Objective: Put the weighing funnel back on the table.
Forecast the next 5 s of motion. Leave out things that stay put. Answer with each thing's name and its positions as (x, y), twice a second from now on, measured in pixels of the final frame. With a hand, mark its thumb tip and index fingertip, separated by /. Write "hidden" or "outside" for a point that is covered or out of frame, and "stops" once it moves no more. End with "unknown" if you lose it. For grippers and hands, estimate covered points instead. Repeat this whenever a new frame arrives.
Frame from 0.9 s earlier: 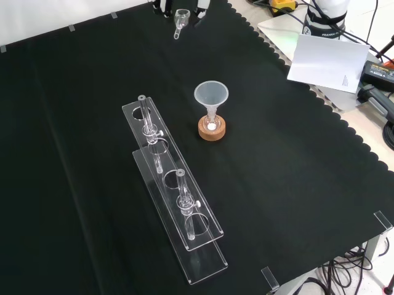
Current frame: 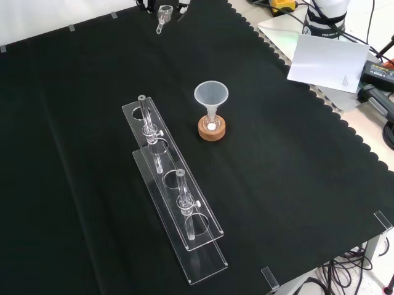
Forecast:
clear glass weighing funnel: (164, 17) (158, 33) (150, 57) (148, 76) (148, 89) (148, 99) (146, 103) (145, 106) (143, 108) stops
robot hand: (178, 22)/(152, 15) (172, 37)/(146, 32) (163, 60)/(139, 58) (161, 79)/(136, 78) (161, 91)/(136, 90) (161, 100)/(136, 100) (159, 104)/(135, 103) (157, 107)/(133, 106) (156, 110)/(132, 108) stops

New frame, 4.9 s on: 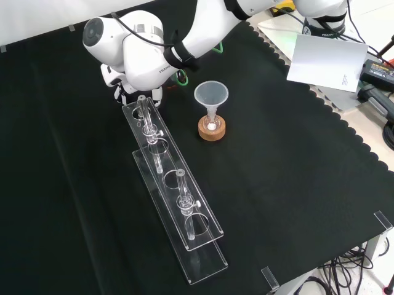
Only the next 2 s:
robot hand: (155, 111)/(130, 109) (156, 112)/(132, 111) (155, 112)/(127, 110) (159, 112)/(118, 111) (161, 98)/(116, 93)

